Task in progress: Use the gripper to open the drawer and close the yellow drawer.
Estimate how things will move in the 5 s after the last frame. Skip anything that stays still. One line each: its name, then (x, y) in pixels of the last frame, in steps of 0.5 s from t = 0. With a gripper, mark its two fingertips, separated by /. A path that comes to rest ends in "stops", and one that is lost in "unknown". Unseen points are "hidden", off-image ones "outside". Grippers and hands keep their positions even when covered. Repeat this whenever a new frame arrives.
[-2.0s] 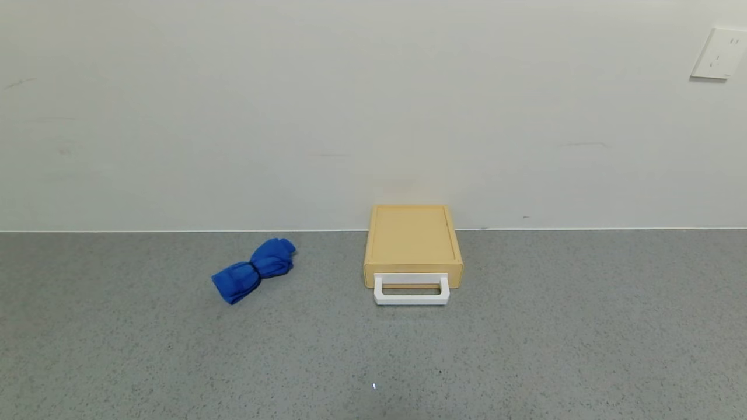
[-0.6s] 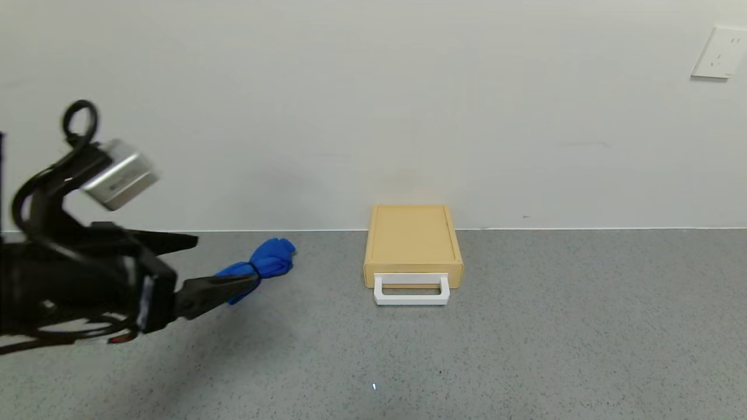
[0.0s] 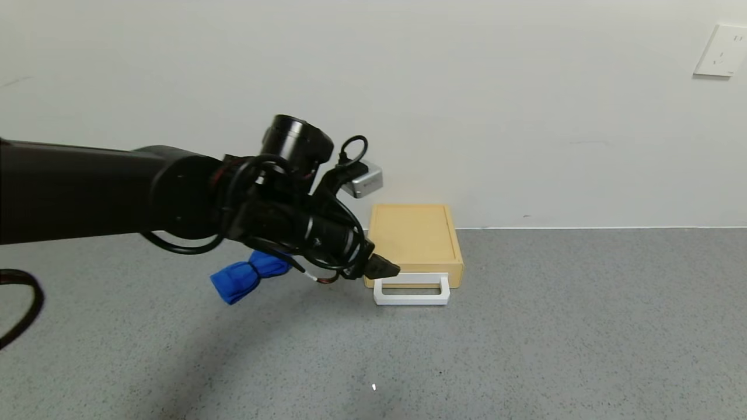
yellow drawer with white handle: (413, 252) (413, 252) (413, 252) (413, 252) (413, 253) (413, 255) (414, 266) (415, 282) (416, 297) (418, 311) (419, 321)
robot's left gripper: (357, 240)/(397, 273) (399, 267)/(434, 301) (408, 282)/(441, 316) (413, 289)/(445, 323) (416, 297)/(448, 331) (418, 308)/(450, 345) (419, 327)/(452, 368) (420, 347)/(457, 392) (422, 363)/(463, 411) (425, 382)/outside (424, 394)/outside

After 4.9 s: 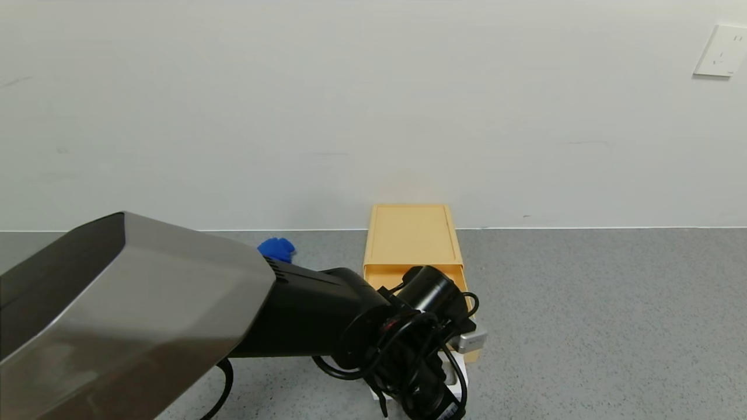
robot's left gripper: (424, 390)/outside (424, 391)/outside (416, 362)/(475, 409) (376, 322)/(443, 342) (326, 279)/(390, 282) (294, 255)/(355, 250) (291, 256)/(352, 250) (305, 269)/(368, 265) (335, 307)/(402, 304) (373, 341)/(441, 346) (389, 371)/(457, 386)

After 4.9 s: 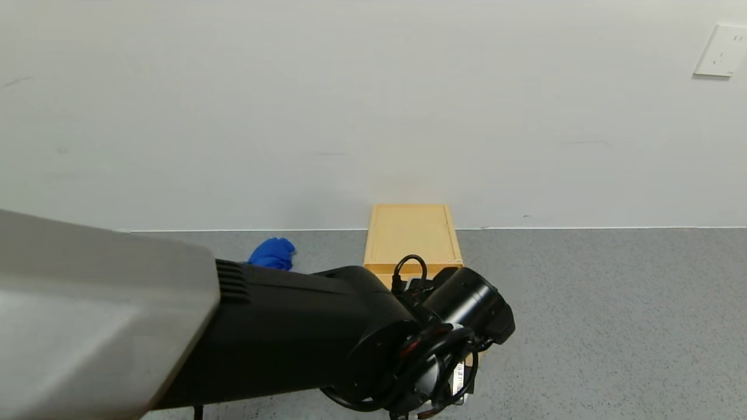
yellow drawer with white handle: (419, 322) (419, 322) (419, 322) (419, 322) (418, 316) (417, 309) (416, 301) (415, 293) (414, 283) (414, 274) (414, 267)
robot's left gripper: (387, 367)/(455, 380) (396, 382)/(463, 406) (399, 382)/(463, 412) (398, 369)/(460, 396) (397, 354)/(456, 383) (397, 341)/(454, 369) (398, 330)/(453, 357) (399, 325)/(454, 350) (405, 311)/(458, 333) (408, 301)/(459, 323) (410, 289)/(460, 311)

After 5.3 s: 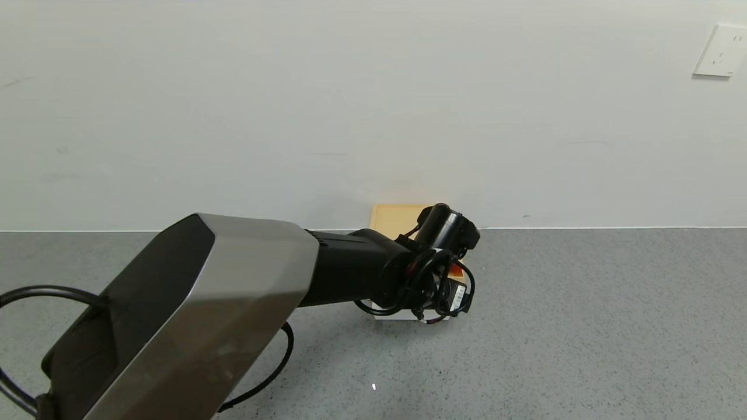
robot's left gripper: (413, 283)/(462, 303) (413, 277)/(461, 296) (412, 277)/(459, 296) (415, 272)/(462, 290) (415, 272)/(462, 291) (416, 268)/(463, 286) (411, 249)/(462, 267) (380, 222)/(439, 239) (274, 216)/(341, 230) (118, 250)/(200, 267) outside/(5, 346)

